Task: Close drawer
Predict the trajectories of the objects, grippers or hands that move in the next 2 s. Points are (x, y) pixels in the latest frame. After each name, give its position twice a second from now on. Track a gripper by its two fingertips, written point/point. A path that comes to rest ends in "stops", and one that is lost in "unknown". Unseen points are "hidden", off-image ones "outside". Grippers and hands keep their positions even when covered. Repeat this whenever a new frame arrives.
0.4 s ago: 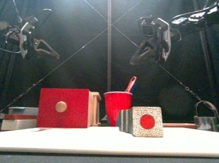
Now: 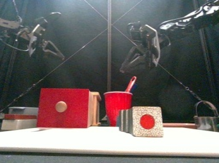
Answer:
red wooden drawer: (66, 108) (66, 108) (66, 108) (68, 108) (74, 109)
left gripper: (63, 60)/(64, 59) (85, 85)/(87, 84) (85, 97)/(87, 96) (85, 99)/(87, 98) (85, 99)/(87, 98)
right gripper: (123, 72)/(120, 71) (95, 82)/(92, 80) (69, 95)/(67, 93) (59, 111)/(57, 109) (70, 111)/(69, 109)

